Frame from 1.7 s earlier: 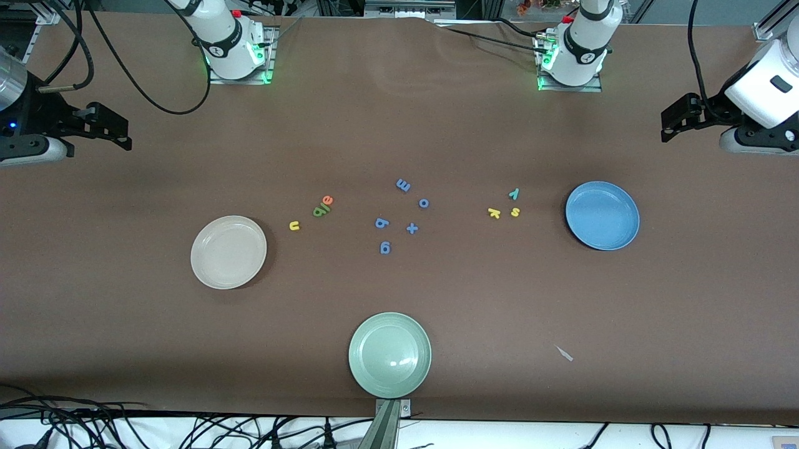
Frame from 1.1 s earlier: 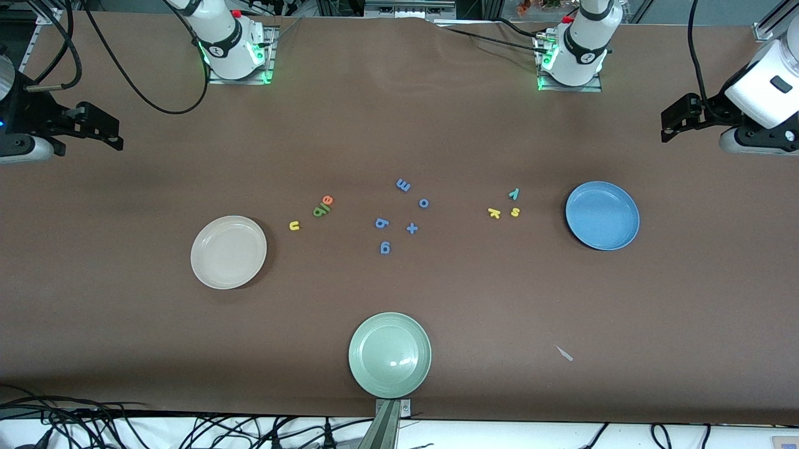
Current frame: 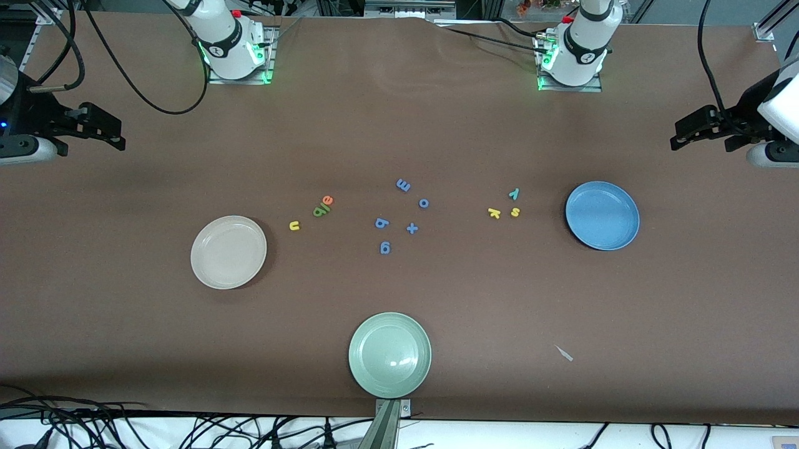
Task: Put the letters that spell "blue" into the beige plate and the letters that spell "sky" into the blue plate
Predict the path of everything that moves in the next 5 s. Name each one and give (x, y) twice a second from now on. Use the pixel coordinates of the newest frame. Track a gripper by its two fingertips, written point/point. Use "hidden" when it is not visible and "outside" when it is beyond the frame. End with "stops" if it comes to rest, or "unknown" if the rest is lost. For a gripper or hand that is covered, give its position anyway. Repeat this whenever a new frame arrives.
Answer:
robot's left gripper: (674, 145)/(724, 146) (676, 153)/(727, 153) (663, 158)/(713, 159) (654, 161)/(703, 162) (638, 161)/(686, 163) (625, 161)/(672, 162) (623, 166)/(668, 167) (576, 209)/(613, 208) (524, 230)/(558, 220) (503, 232)/(529, 214) (482, 228)/(503, 210)
robot's right gripper: (70, 152)/(122, 146) (71, 152)/(123, 146) (72, 152)/(124, 146) (73, 152)/(124, 146) (73, 152)/(125, 147) (74, 152)/(126, 147) (102, 168)/(150, 162) (199, 208)/(242, 208) (252, 230)/(290, 231) (267, 221)/(302, 223) (273, 220)/(306, 222)

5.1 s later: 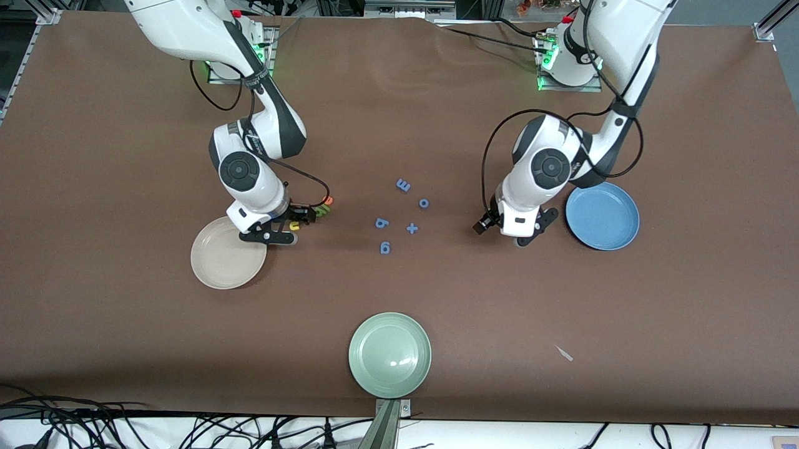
yellow letter k: hidden (494, 213) (494, 213) hidden hidden (494, 212) hidden hidden hidden (603, 211) hidden
robot's left gripper: (479, 228)/(499, 210) (484, 229)/(500, 212) (485, 231)/(497, 212) (486, 227)/(496, 208) (486, 222)/(496, 203) (489, 221)/(498, 204) (492, 217)/(496, 210) (523, 222)/(526, 215) (583, 219)/(588, 212) (601, 211)/(607, 206) (600, 215)/(612, 205)
robot's right gripper: (273, 220)/(306, 222) (276, 221)/(307, 223) (280, 222)/(302, 222) (284, 225)/(297, 224) (283, 225)/(291, 225) (271, 228)/(282, 228) (272, 230)/(300, 232) (277, 232)/(301, 234) (284, 232)/(296, 233) (270, 232)/(279, 233) (231, 240)/(244, 239)

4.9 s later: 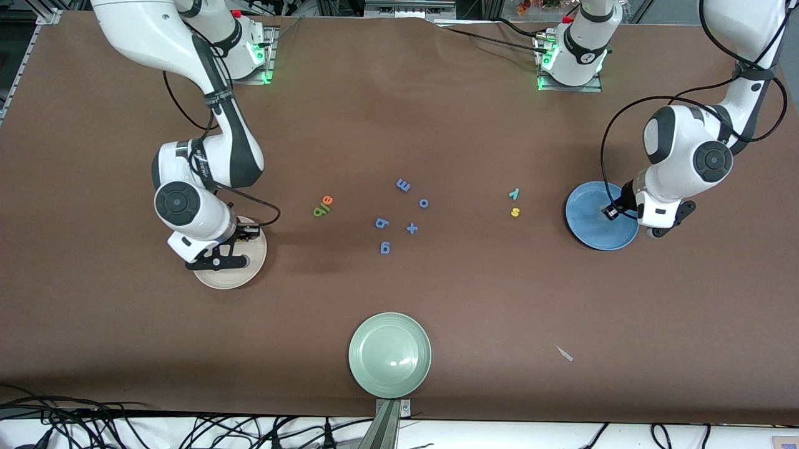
green letter b: (318, 212) (318, 212) hidden hidden hidden hidden hidden hidden hidden hidden (235, 229)
robot's left gripper: (604, 213)/(613, 206) (578, 216)/(592, 205) (521, 211)/(535, 201) (511, 217)/(526, 210) (508, 219)/(522, 214) (509, 217)/(520, 213) (513, 215)/(516, 214) (511, 212)/(523, 207) (504, 207)/(517, 203) (499, 203)/(511, 198) (504, 199)/(518, 200)
robot's right gripper: (235, 239)/(245, 239) (244, 234)/(273, 236) (292, 213)/(319, 221) (301, 209)/(327, 218) (304, 206)/(329, 215) (311, 209)/(326, 215) (314, 211)/(326, 215) (280, 216)/(293, 219) (220, 231)/(241, 233) (251, 220)/(283, 228) (299, 205)/(327, 218)

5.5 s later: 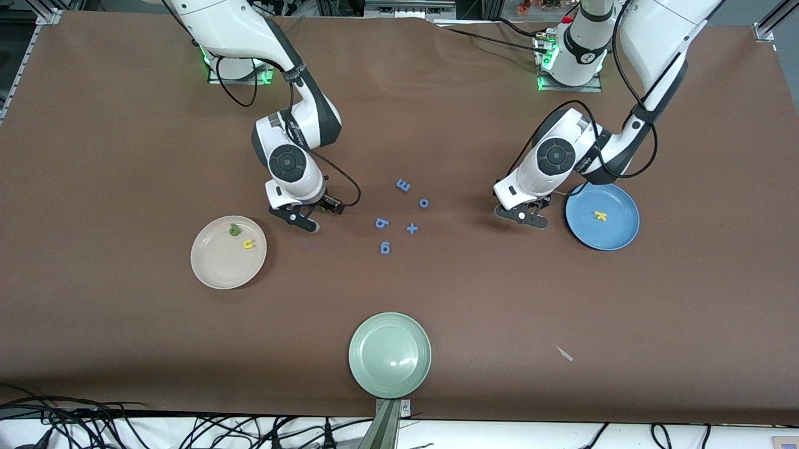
robot's left gripper: (502, 198)/(525, 205) (497, 200)/(529, 209) (487, 206)/(518, 215) (495, 205)/(522, 219) (498, 194)/(522, 214) (500, 192)/(521, 211) (504, 192)/(518, 204) (508, 192)/(517, 200) (509, 193)/(515, 199) (513, 197)/(513, 197) (515, 198)/(518, 200)
robot's right gripper: (306, 197)/(333, 210) (316, 200)/(330, 207) (316, 202)/(328, 206) (308, 207)/(317, 210) (308, 207)/(317, 210) (311, 209)/(314, 210) (270, 219)/(273, 219) (231, 230)/(236, 231) (234, 228)/(252, 231) (288, 208)/(307, 215) (311, 193)/(335, 205)

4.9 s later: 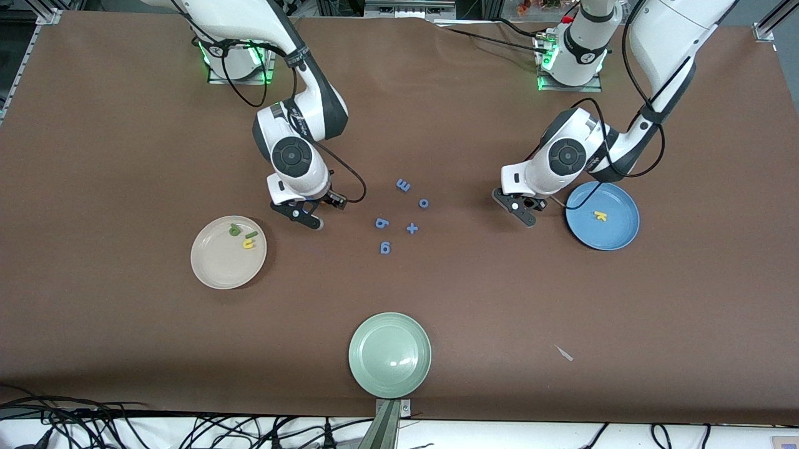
orange letter e: hidden hidden hidden hidden (323, 198) hidden hidden hidden hidden (232, 252) (232, 252)
robot's left gripper: (515, 198)/(517, 200) (510, 191)/(520, 200) (508, 187)/(518, 197) (506, 187)/(516, 195) (506, 186)/(515, 195) (506, 186)/(515, 195) (509, 188)/(514, 193) (516, 194)/(519, 197) (531, 201)/(534, 203) (579, 202)/(582, 205) (586, 203)/(593, 210)
robot's right gripper: (311, 193)/(335, 205) (309, 194)/(333, 205) (309, 194)/(331, 205) (314, 196)/(331, 204) (317, 197)/(330, 203) (319, 198)/(328, 202) (309, 199)/(318, 203) (240, 222)/(251, 224) (214, 244)/(231, 247) (204, 244)/(241, 248) (167, 213)/(212, 215)

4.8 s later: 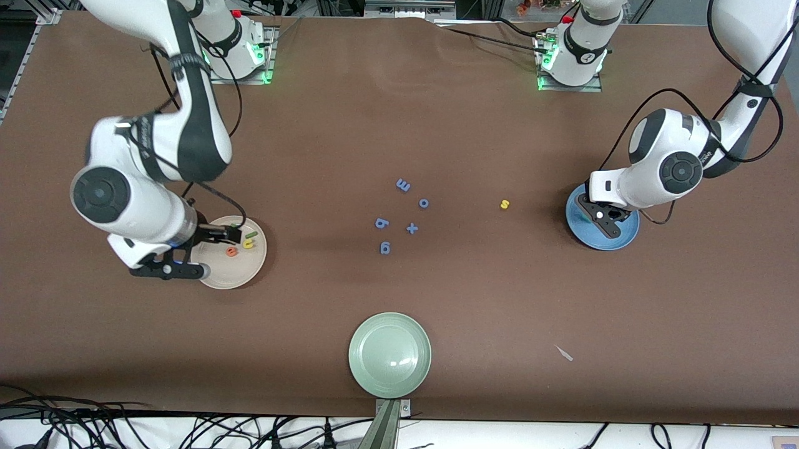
robot's left gripper: (591, 203)/(594, 206) (578, 203)/(593, 218) (522, 199)/(548, 221) (491, 200)/(514, 219) (493, 201)/(517, 218) (493, 199)/(514, 214) (496, 201)/(511, 212) (498, 202)/(511, 211) (502, 205)/(509, 209) (517, 208)/(524, 212) (566, 217)/(573, 221)
robot's right gripper: (189, 237)/(231, 239) (136, 187)/(184, 188) (87, 157)/(135, 159) (86, 160)/(136, 162) (71, 161)/(124, 165) (68, 165)/(121, 168) (62, 169)/(113, 173) (70, 174)/(120, 177) (79, 180)/(129, 181) (84, 175)/(134, 175) (83, 173)/(134, 174)

